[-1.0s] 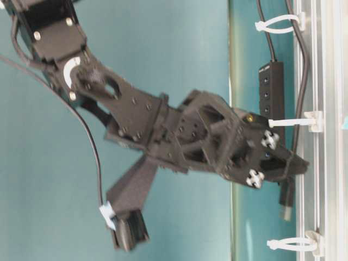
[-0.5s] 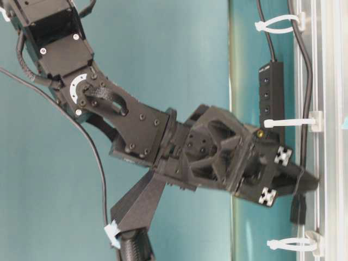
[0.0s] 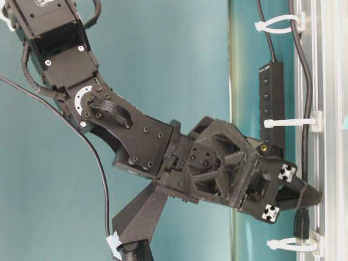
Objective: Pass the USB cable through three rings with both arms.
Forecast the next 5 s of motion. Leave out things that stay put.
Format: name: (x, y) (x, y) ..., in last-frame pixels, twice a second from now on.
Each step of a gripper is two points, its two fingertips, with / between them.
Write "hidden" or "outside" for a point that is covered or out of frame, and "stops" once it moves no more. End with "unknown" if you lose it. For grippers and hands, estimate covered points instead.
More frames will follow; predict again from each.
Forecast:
black USB cable: (306, 122) (305, 129) stops
left gripper: (321, 198)/(318, 195) (311, 225)/(309, 222) (309, 230)/(308, 226) (310, 232)/(308, 228) (310, 233)/(307, 229) (310, 233)/(307, 229) (321, 239)/(304, 226) (308, 224)/(292, 210) (274, 193)/(276, 185) (250, 170)/(253, 162) (233, 157)/(238, 149)
right gripper: outside outside outside (304, 260)/(285, 251) (304, 259)/(290, 252) (304, 258)/(296, 253) (302, 258)/(296, 254) outside outside outside outside

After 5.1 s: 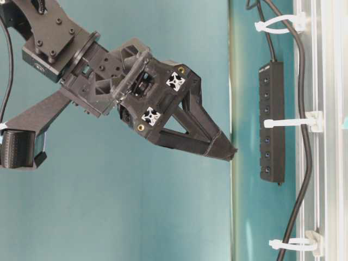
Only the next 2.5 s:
left gripper: (232, 158)/(237, 150) (232, 159)/(237, 151) (233, 160)/(238, 152) (233, 160)/(239, 152) (232, 162)/(238, 153) (230, 165)/(237, 156)

